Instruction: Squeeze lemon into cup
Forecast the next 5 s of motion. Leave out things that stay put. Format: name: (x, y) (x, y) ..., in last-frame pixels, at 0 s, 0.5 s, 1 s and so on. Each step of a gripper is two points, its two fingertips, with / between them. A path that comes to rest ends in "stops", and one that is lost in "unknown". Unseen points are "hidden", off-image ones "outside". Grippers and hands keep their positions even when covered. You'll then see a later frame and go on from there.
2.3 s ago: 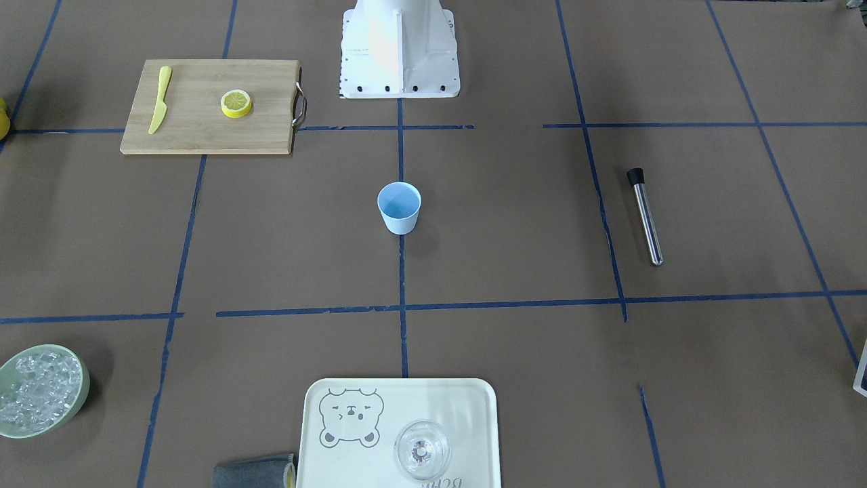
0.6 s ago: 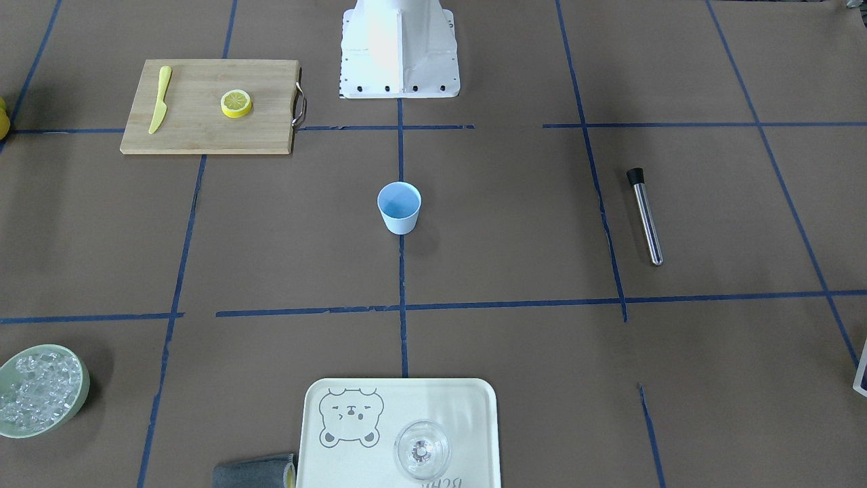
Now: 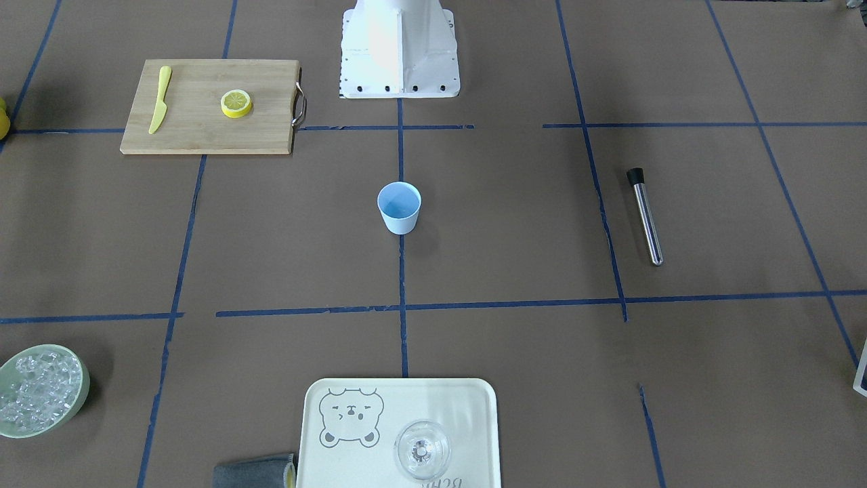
robot's right gripper: outside (76, 150)/(21, 171) (194, 126)/(143, 136) (251, 107)/(206, 111) (256, 98)/(212, 101) (252, 99)/(209, 103) (253, 98)/(210, 103) (256, 100)/(214, 105) (258, 102)/(217, 107) stops

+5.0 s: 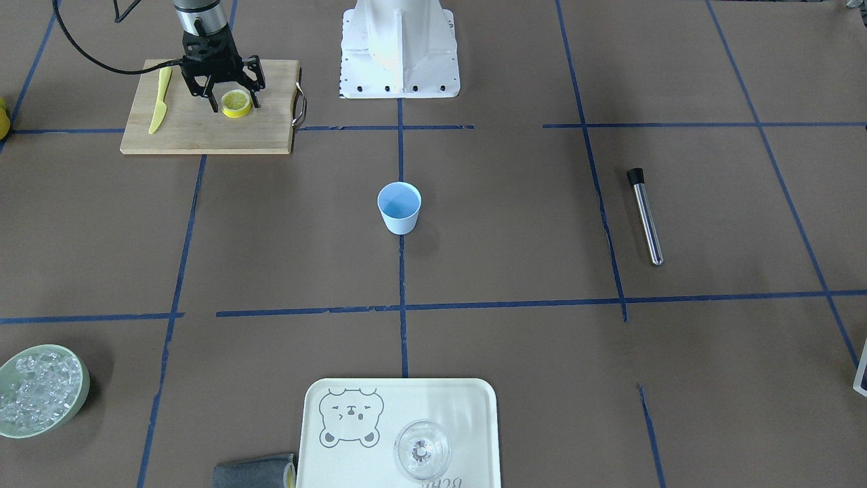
stack of yellow lemon slices: (236, 104) (237, 102) (238, 99) (241, 96) (257, 93) (290, 92) (341, 107) (380, 153) (404, 186) (403, 196) (401, 206)
thin lemon slice: (236, 102) (237, 101) (239, 101) (244, 102) (270, 113) (301, 127) (316, 133) (316, 133) (316, 133) hidden hidden
robot's right gripper: (255, 106)/(219, 111) (253, 108)/(220, 111) (252, 108)/(223, 111) (256, 100)/(227, 104) (262, 97)/(232, 100) (304, 101)/(279, 102) (355, 116)/(329, 116) (406, 168)/(379, 166) (413, 195)/(392, 194) (421, 192)/(377, 189) (422, 176)/(369, 175)

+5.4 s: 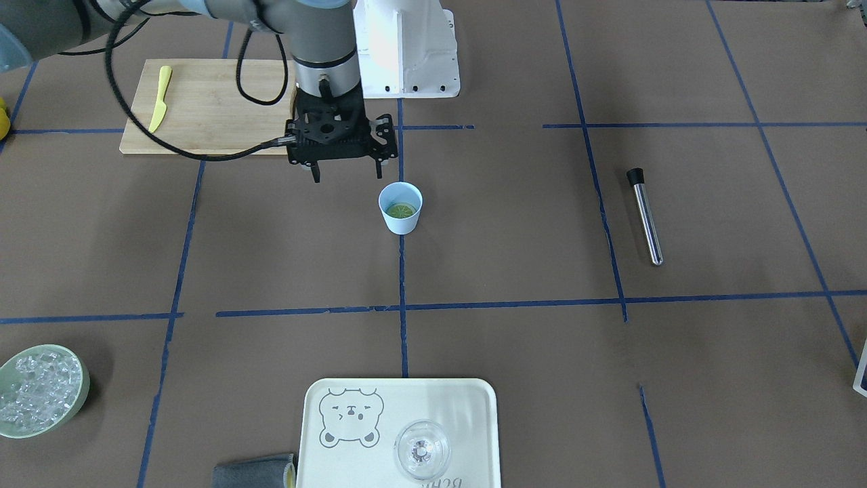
steel muddler with black tip: (645, 216) (645, 216) (645, 216) (645, 216) (645, 216) (645, 216) (645, 216) (645, 216) (645, 216) (640, 213) (611, 202)
robot's left gripper: outside outside outside/(859, 187) (778, 229)/(726, 198) (704, 248)/(657, 236) (673, 259)/(640, 256) (676, 262)/(644, 260) (670, 261)/(641, 260) (664, 260)/(639, 259) (658, 260)/(644, 259) (621, 254)/(606, 249)
robot's right gripper: (377, 176)/(321, 180) (220, 215)/(154, 227) (87, 209)/(18, 215) outside outside outside outside outside stops

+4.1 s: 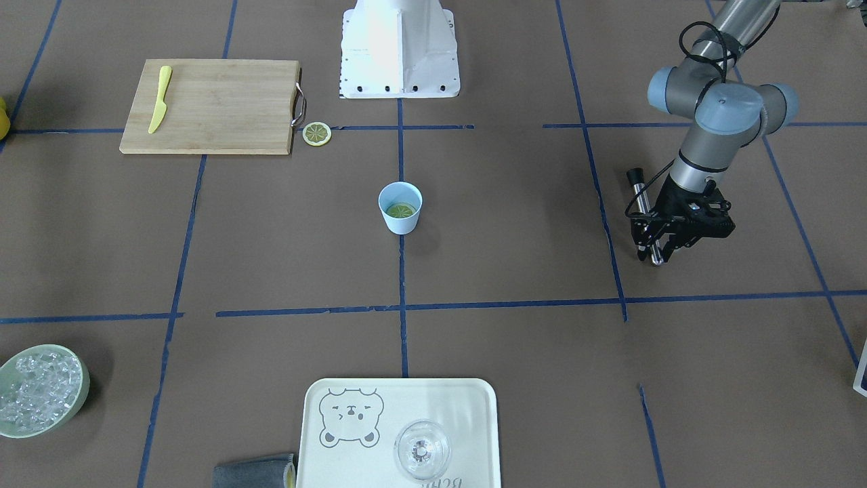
steel muddler with black tip: (645, 216) (639, 212) (597, 197) (529, 175) (458, 148) (410, 141) (390, 161) (389, 175) (392, 187) (390, 192) (385, 191)
robot's left gripper: (662, 260)/(641, 259) (656, 259)/(642, 257) (609, 254)/(594, 248) (533, 213)/(518, 200) (437, 150)/(428, 132) (375, 122)/(368, 104) (365, 149)/(357, 133) (370, 164)/(361, 149) (375, 180)/(366, 166) (369, 188)/(360, 175) (360, 186)/(350, 172)

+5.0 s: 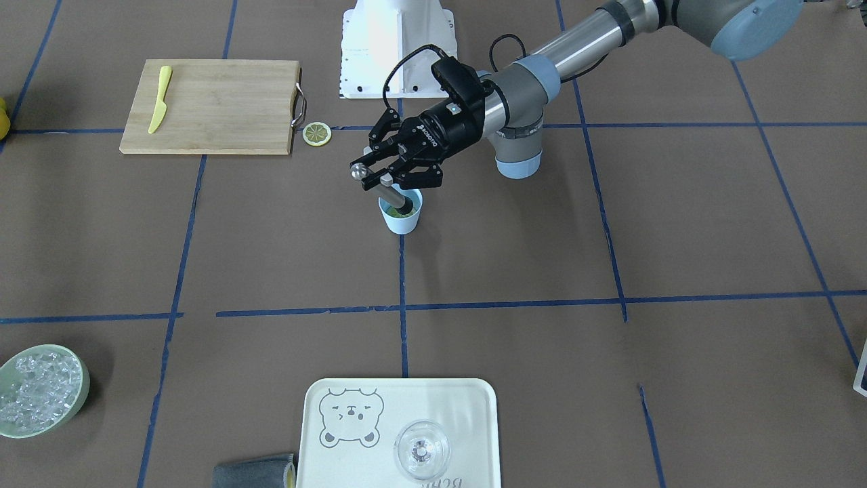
steel muddler with black tip: (383, 190) (402, 205) (422, 219) (510, 212) (597, 205) (631, 205) (645, 207) (646, 210) (645, 212) (642, 215) (639, 217)
robot's left gripper: (360, 186)/(350, 172) (364, 204)/(353, 190) (418, 247)/(405, 238) (518, 266)/(502, 261) (614, 251)/(598, 250) (650, 250)/(635, 250) (659, 255)/(644, 255) (660, 258)/(645, 259) (661, 259)/(639, 259) (686, 261)/(635, 259) (794, 272)/(733, 262)

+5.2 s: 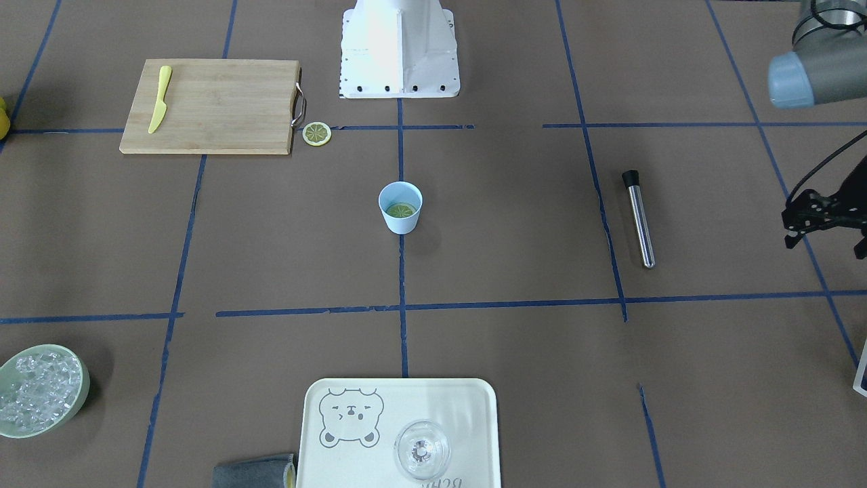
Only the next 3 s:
robot's left gripper: (855, 255)/(790, 245) outside outside outside outside outside outside

